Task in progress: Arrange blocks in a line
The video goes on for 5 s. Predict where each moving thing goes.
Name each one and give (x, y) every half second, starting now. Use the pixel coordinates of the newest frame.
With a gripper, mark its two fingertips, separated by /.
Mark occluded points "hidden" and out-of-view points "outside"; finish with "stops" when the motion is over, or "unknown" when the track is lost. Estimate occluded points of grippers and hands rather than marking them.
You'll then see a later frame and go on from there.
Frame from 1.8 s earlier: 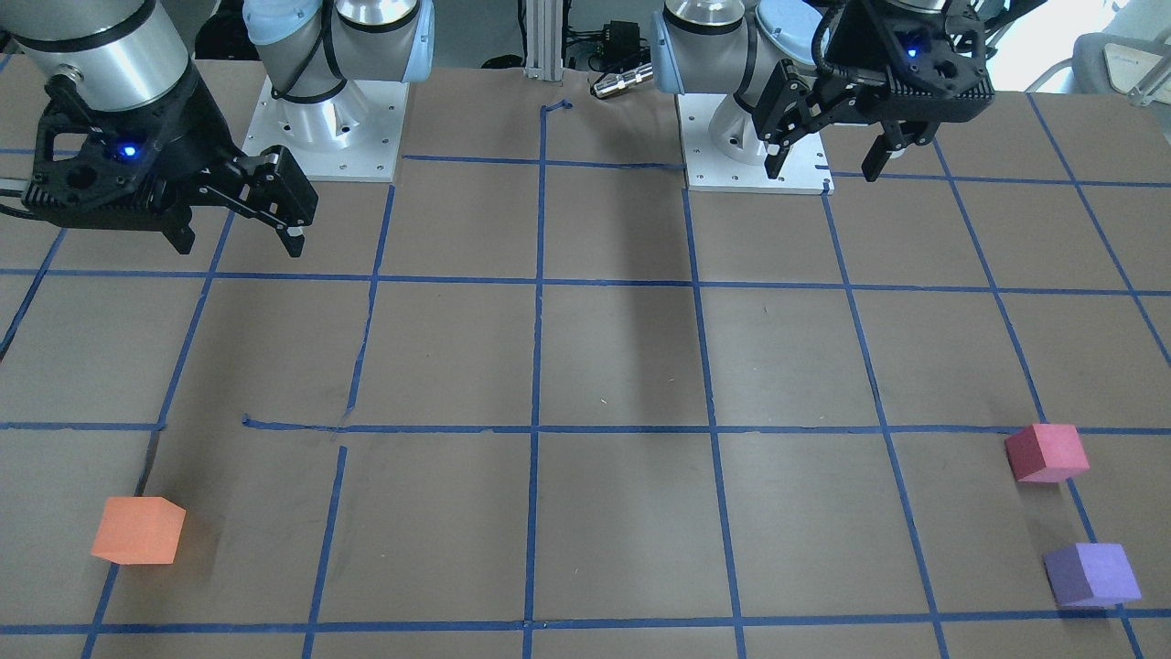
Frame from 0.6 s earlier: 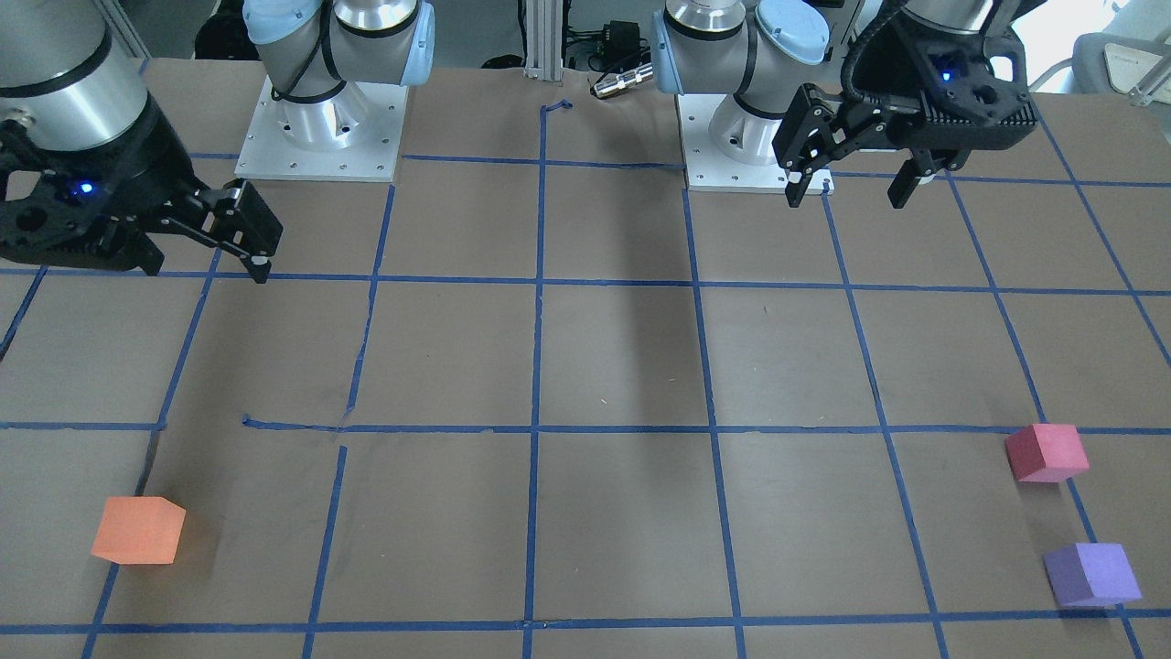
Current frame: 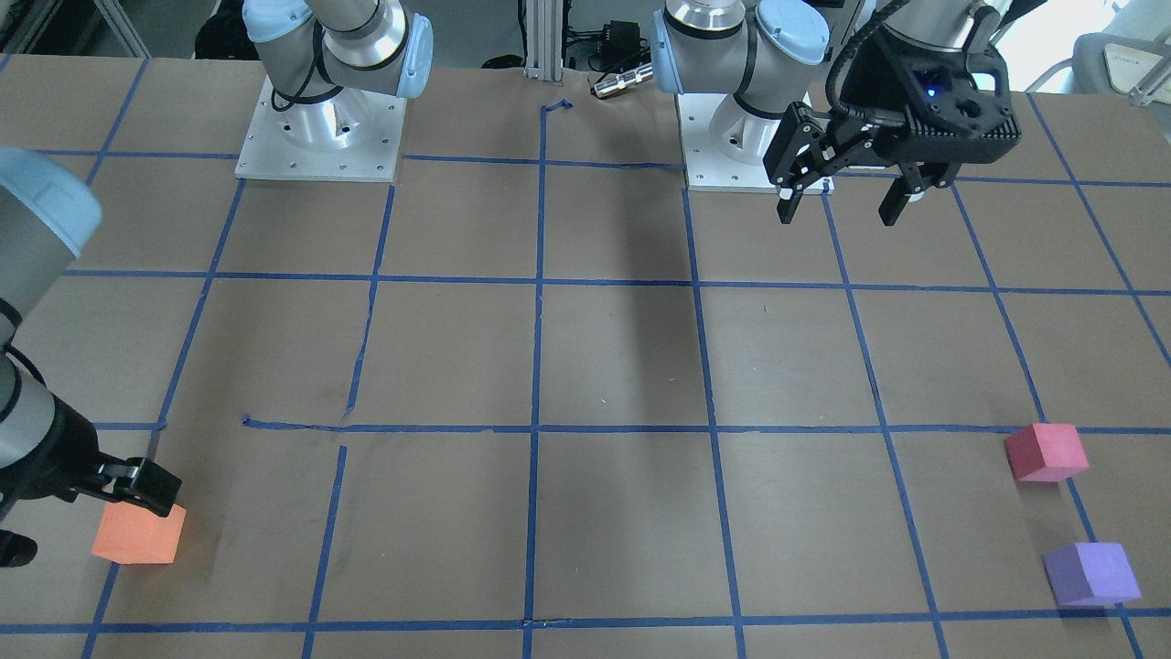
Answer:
orange block: (139, 531) (139, 531) (141, 531) (169, 531) (287, 526) (444, 520) (532, 515) (549, 513) (557, 511) stops
robot's right gripper: (162, 503)/(75, 490) (159, 548)/(79, 541) (168, 540)/(106, 538) (195, 538)/(146, 539) (367, 538)/(318, 536) (532, 504)/(489, 501) (575, 514)/(533, 512) (575, 512)/(534, 511) (575, 512)/(534, 512) (586, 512)/(528, 512) (586, 500)/(510, 498)

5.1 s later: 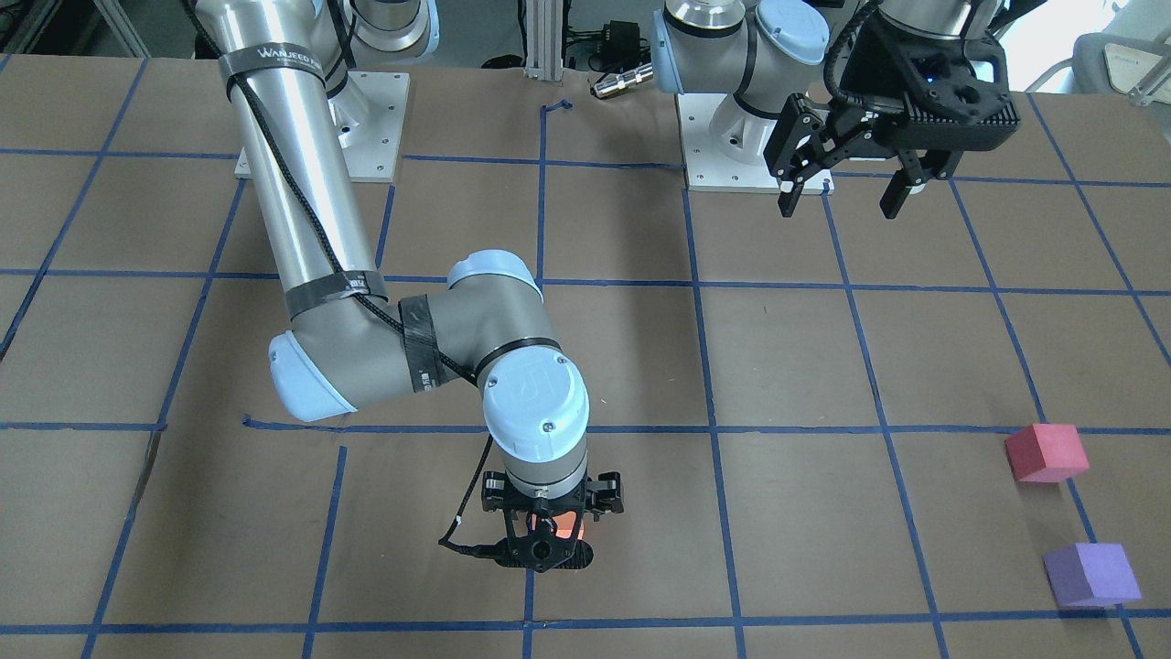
orange block: (558, 509) (558, 509) (558, 509) (558, 509) (558, 509) (559, 509) (587, 504) (614, 499) (680, 496) (840, 494) (1000, 493)
robot's left gripper: (876, 226)/(784, 225) (842, 286)/(752, 285) (732, 401)/(646, 399) (638, 482)/(560, 484) (601, 500)/(528, 505) (595, 508)/(524, 512) (595, 506)/(526, 511) (587, 495)/(547, 498) (691, 471)/(650, 480) (878, 451)/(840, 465) (1029, 476)/(988, 476)
robot's right gripper: (568, 493)/(489, 490) (378, 430)/(285, 430) (321, 287)/(223, 292) (318, 259)/(221, 262) stops

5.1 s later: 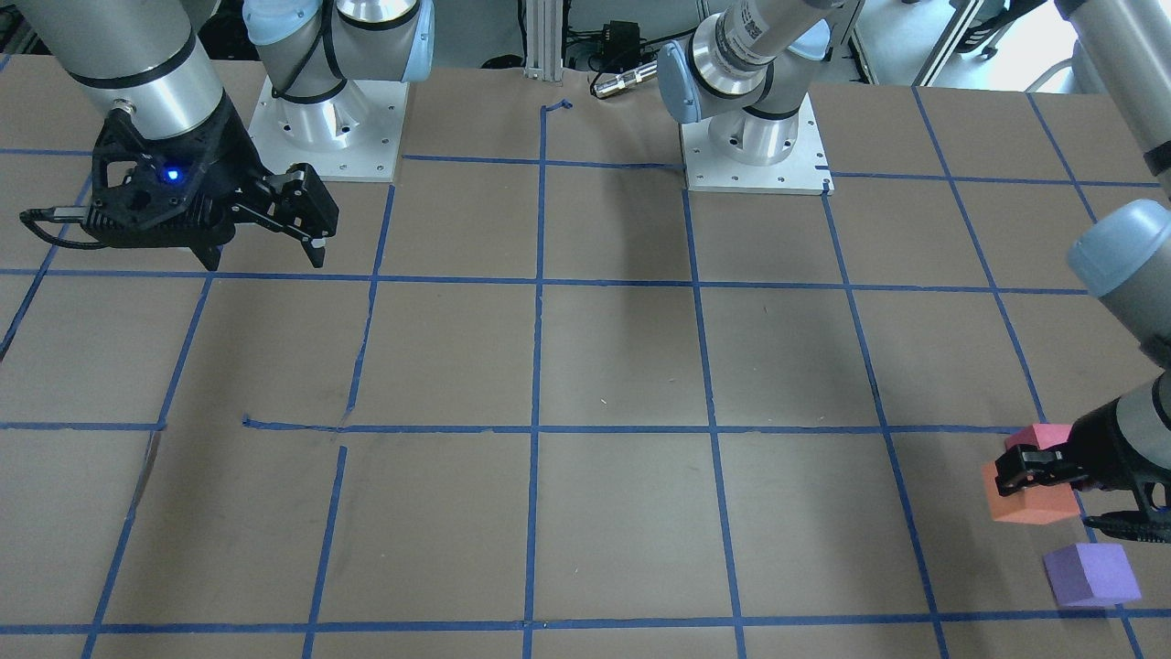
orange block: (1030, 492) (1068, 499) (1103, 505) (1102, 506) (1100, 507) (1094, 509) (1080, 512) (1074, 513) stops
robot's left gripper: (1041, 486)/(1000, 485) (1093, 511)/(1052, 511) (1115, 501)/(1076, 503) (1113, 503)/(1076, 504) (1109, 506)/(1072, 507) (1103, 507)/(1066, 507) (1088, 512)/(1052, 512) (1081, 515)/(1045, 515) (1082, 517)/(1046, 516) (1079, 517)/(1043, 517) (1096, 515)/(1035, 514)

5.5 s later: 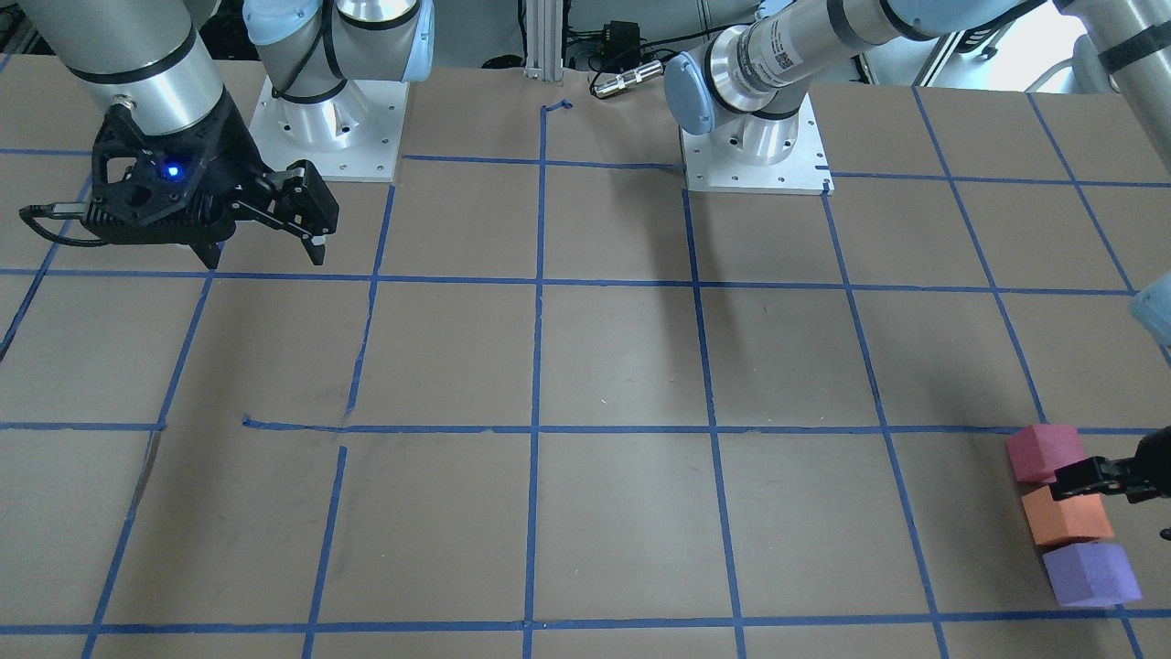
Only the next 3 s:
robot's left gripper: (1121, 497)/(1053, 496) (1099, 396)/(1028, 391) (930, 325)/(852, 324) (798, 276)/(708, 266) (784, 217)/(691, 203) (818, 203)/(723, 195) (825, 201)/(730, 194)

